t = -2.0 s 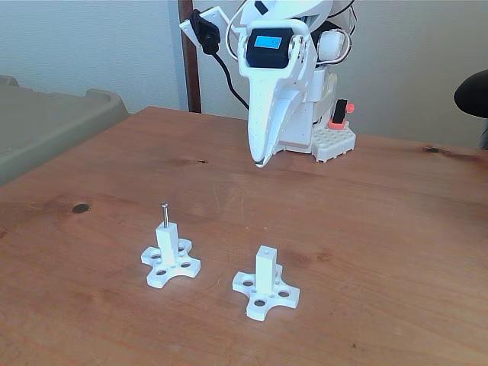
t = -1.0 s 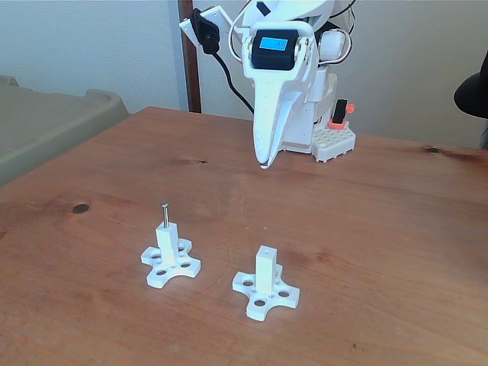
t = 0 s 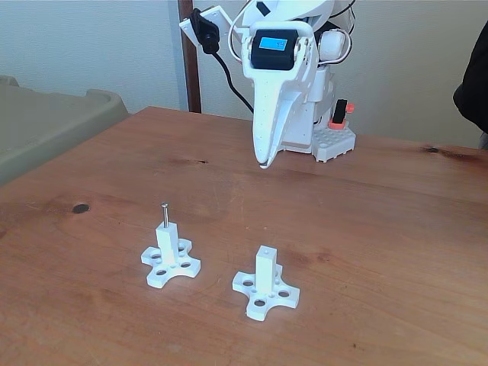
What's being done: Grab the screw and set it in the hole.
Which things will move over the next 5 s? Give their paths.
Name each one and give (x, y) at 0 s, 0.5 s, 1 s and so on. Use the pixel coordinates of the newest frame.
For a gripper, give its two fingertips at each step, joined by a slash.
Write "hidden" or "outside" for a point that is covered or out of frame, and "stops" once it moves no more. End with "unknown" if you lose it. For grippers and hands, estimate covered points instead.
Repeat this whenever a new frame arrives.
gripper: (263, 162)/(263, 162) (257, 154)/(257, 154) (252, 132)/(252, 132) (226, 118)/(226, 118) (202, 125)/(195, 124) (194, 144)/(179, 146) (171, 190)/(150, 196) (168, 191)/(145, 198) (173, 195)/(150, 203) (175, 202)/(153, 212) (176, 206)/(154, 216)

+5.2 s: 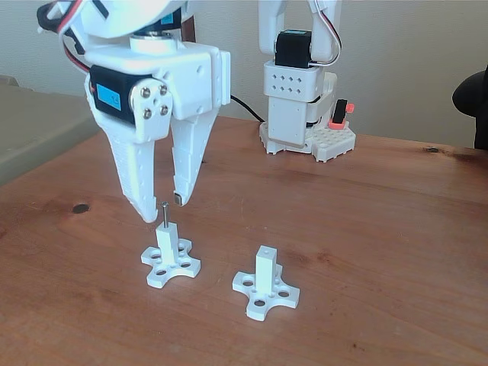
gripper: (176, 209)/(155, 220) (176, 212)/(157, 220) (175, 214)/(159, 222) (176, 216)/(162, 224) (173, 218)/(161, 224) (173, 217)/(163, 223) (172, 218)/(161, 224) (170, 224)/(162, 228) (167, 223)/(160, 227) (165, 221)/(160, 224) (166, 215)/(164, 217)

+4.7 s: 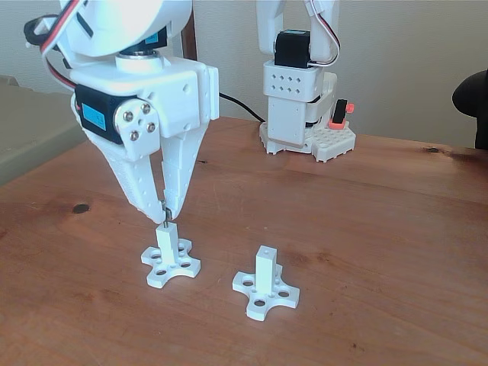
silver screw: (165, 214) (177, 215) (189, 215) (215, 218) (247, 224) (268, 228) (273, 229) (272, 232) (270, 233) stops
gripper: (167, 220)/(163, 222) (169, 216)/(167, 217) (180, 218)/(179, 219) (219, 222)/(218, 223) (250, 228)/(249, 229) (271, 232)/(270, 233) (275, 232)/(274, 233) (274, 236)/(273, 238) (274, 236)/(273, 238) (268, 236)/(267, 237) (268, 236)/(267, 237)

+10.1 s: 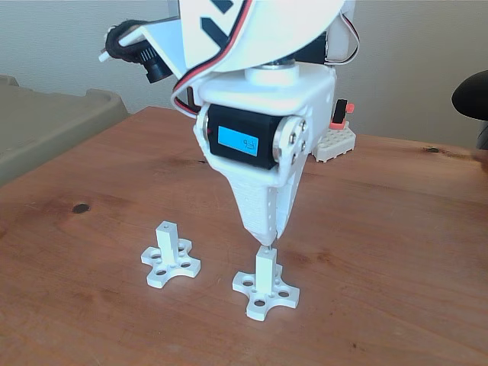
gripper: (273, 241)/(272, 242) (272, 246)/(271, 247) (272, 247)/(271, 248) (269, 246)/(268, 248) (269, 246)/(268, 248) (267, 246)/(266, 247) (266, 244)/(264, 245) (266, 244)/(264, 245) (269, 250)/(267, 251) (269, 250)/(266, 253) (272, 252)/(267, 258)

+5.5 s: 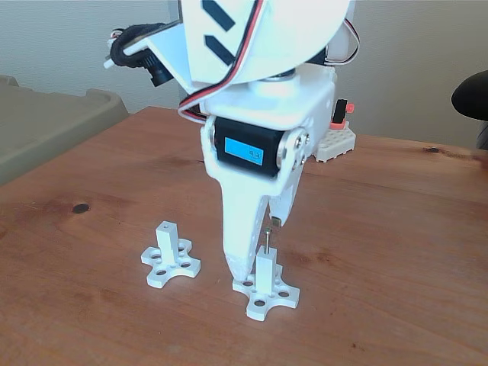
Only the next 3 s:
gripper: (276, 234)/(251, 271) (278, 192)/(238, 235) (267, 138)/(250, 145) (272, 145)/(272, 145) (259, 162)/(259, 162) (251, 163)/(251, 163) (249, 159)/(249, 159)

